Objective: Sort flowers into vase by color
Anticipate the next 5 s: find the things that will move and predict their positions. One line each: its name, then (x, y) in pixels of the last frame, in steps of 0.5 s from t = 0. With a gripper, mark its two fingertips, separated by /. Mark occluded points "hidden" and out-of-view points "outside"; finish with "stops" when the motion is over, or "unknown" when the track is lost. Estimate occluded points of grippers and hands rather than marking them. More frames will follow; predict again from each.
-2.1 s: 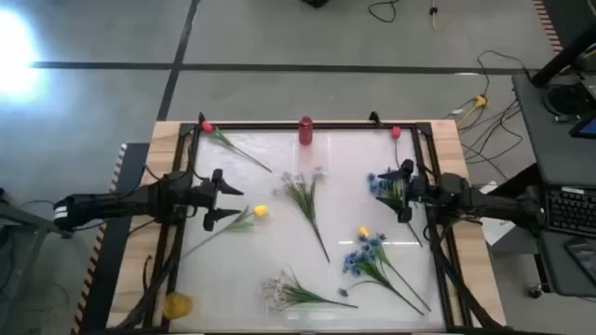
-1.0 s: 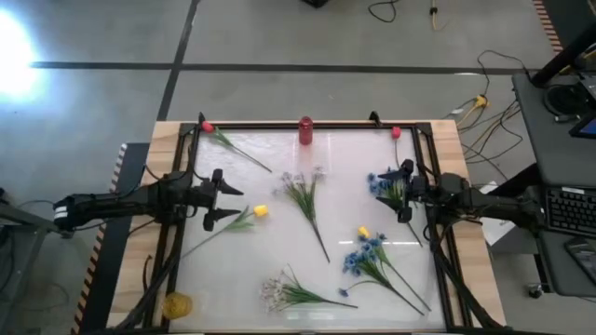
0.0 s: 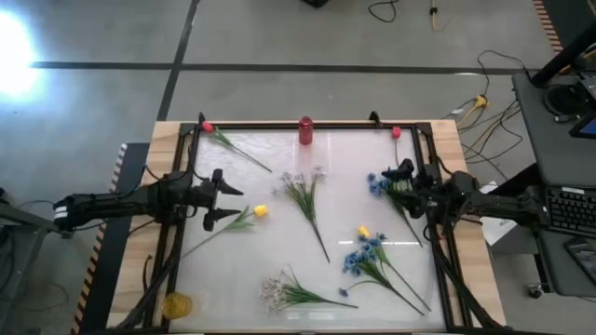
white flower sprig: (304, 202) (304, 202) (304, 202) (304, 202) (306, 201) (301, 158) (294, 82) (301, 65) (300, 77) (299, 92) (299, 93)
robot's left gripper: (243, 196)/(241, 212) (243, 196)/(241, 212) (243, 196)/(241, 212) (243, 196)/(241, 212) (243, 196)/(241, 212) (243, 196)/(241, 212) (243, 196)/(241, 212) (244, 196)/(241, 212) (244, 194)/(242, 210) (238, 181)/(235, 199) (237, 182)/(229, 193)
robot's right gripper: (379, 193)/(376, 178) (350, 199)/(353, 190) (306, 198)/(318, 195) (303, 207)/(317, 198) (305, 207)/(314, 201) (292, 174)/(292, 174) (297, 75)/(298, 75) (301, 74)/(301, 74) (300, 87)/(301, 85) (298, 106)/(305, 99) (310, 120)/(318, 111)

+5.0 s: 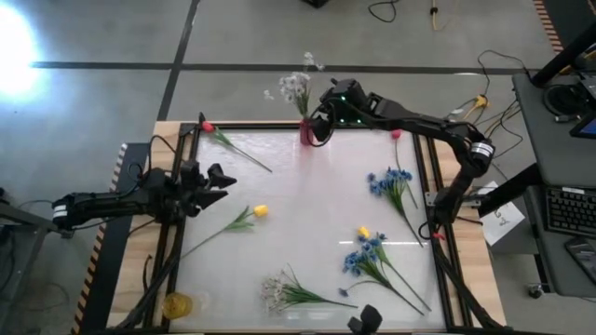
white flower sprig: (296, 294) (296, 294) (296, 294) (296, 294) (296, 294) (296, 294) (296, 294) (297, 289) (297, 224) (299, 148) (330, 99)
robot's left gripper: (237, 182)/(229, 193) (238, 186)/(228, 191) (244, 195)/(238, 203) (245, 198)/(239, 208) stops
robot's right gripper: (310, 120)/(318, 111) (302, 163)/(308, 151) (299, 246)/(303, 230) (302, 286)/(304, 271) (292, 301)/(292, 287) (298, 299)/(298, 285) (298, 300)/(298, 286) (299, 293)/(299, 291) (267, 211)/(267, 211) (289, 143)/(289, 143) (329, 98)/(329, 98)

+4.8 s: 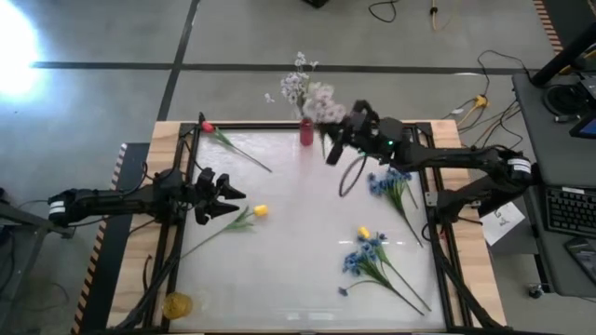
white flower sprig: (324, 114) (332, 83) (317, 79) (315, 85) (310, 98) (306, 105) stops
robot's left gripper: (246, 197)/(240, 208) (246, 197)/(240, 208) (246, 197)/(240, 208) (246, 197)/(240, 208) (246, 197)/(240, 208) (246, 197)/(240, 208) (246, 197)/(240, 208) (246, 197)/(240, 208) (246, 197)/(240, 208) (246, 197)/(240, 208) (245, 184)/(240, 192)
robot's right gripper: (316, 117)/(317, 117) (322, 83)/(322, 83) (312, 79)/(313, 78) (311, 83)/(311, 82) (303, 98)/(305, 96) (309, 119)/(315, 110) (322, 136)/(330, 124) (319, 186)/(324, 173) (326, 223)/(336, 215) (358, 242)/(366, 230) (370, 265)/(378, 252)

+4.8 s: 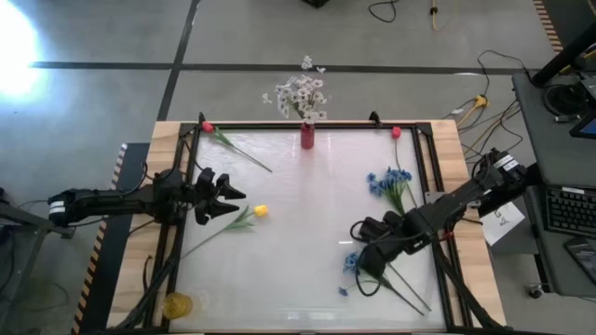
yellow tulip: (388, 263) (388, 263) (388, 263) (388, 263) (388, 252) (386, 225) (365, 212) (364, 244) (370, 247) (370, 238) (365, 220)
blue flower sprig: (372, 270) (372, 270) (372, 270) (372, 270) (372, 265) (375, 254) (371, 237) (368, 256) stops
robot's left gripper: (246, 197)/(240, 208) (240, 166)/(238, 171) (239, 184)/(231, 193) (233, 184)/(221, 193) (234, 177)/(224, 187) (233, 177)/(225, 184) (242, 173)/(239, 183) (218, 163)/(218, 174) (226, 165)/(227, 176) stops
robot's right gripper: (366, 256)/(373, 242) (386, 263)/(395, 251) (399, 270)/(406, 261) (394, 272)/(400, 264) (392, 266)/(395, 263) (392, 234)/(392, 234) (369, 220)/(369, 219) (369, 247)/(369, 247) (377, 266)/(385, 260) (393, 264)/(398, 259) (389, 268)/(389, 268)

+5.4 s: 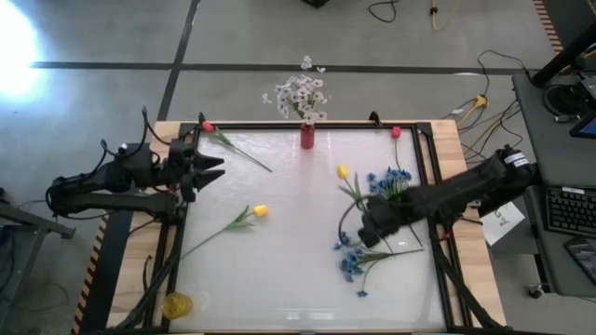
yellow tulip: (361, 205) (356, 201) (351, 197) (349, 197) (348, 198) (346, 185) (344, 128) (344, 87) (322, 81) stops
robot's left gripper: (225, 162)/(226, 172) (224, 156)/(223, 167) (228, 161)/(228, 172) (244, 167)/(246, 177) (236, 151)/(240, 161) (223, 143)/(227, 154) (234, 149)/(239, 159) (242, 154)/(248, 163) (239, 154)/(245, 163) (236, 150)/(242, 159) (235, 150)/(241, 159)
robot's right gripper: (377, 232)/(377, 232) (367, 216)/(368, 215) (344, 197)/(349, 188) (338, 186)/(344, 179) (337, 193)/(343, 186) (330, 187)/(330, 187) (344, 117)/(344, 117) (339, 77)/(339, 77) (316, 73)/(316, 73) stops

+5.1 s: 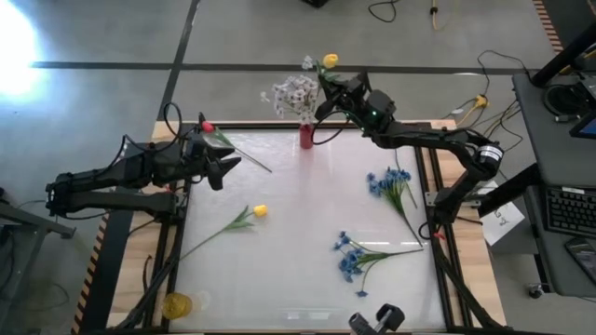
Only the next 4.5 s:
yellow tulip: (324, 85) (316, 94) (311, 109) (310, 117) stops
yellow tulip: (231, 227) (231, 227) (231, 227) (231, 227) (231, 227) (231, 227) (233, 224) (245, 203) (278, 149) (289, 144)
robot's left gripper: (235, 151)/(241, 159) (235, 158)/(240, 167) (229, 184)/(233, 193) (228, 184)/(234, 193) (228, 198)/(233, 208) (231, 214)/(235, 222) (238, 219)/(240, 224) (257, 193)/(257, 193) (281, 141)/(281, 141) (293, 138)/(293, 138)
robot's right gripper: (320, 77)/(320, 76) (311, 88)/(311, 88) (303, 107)/(303, 107) (304, 114)/(308, 109) (315, 119)/(323, 108) (337, 105)/(348, 93) (343, 106)/(353, 95) (347, 108)/(356, 97) (305, 142)/(309, 129) (288, 131)/(292, 122)

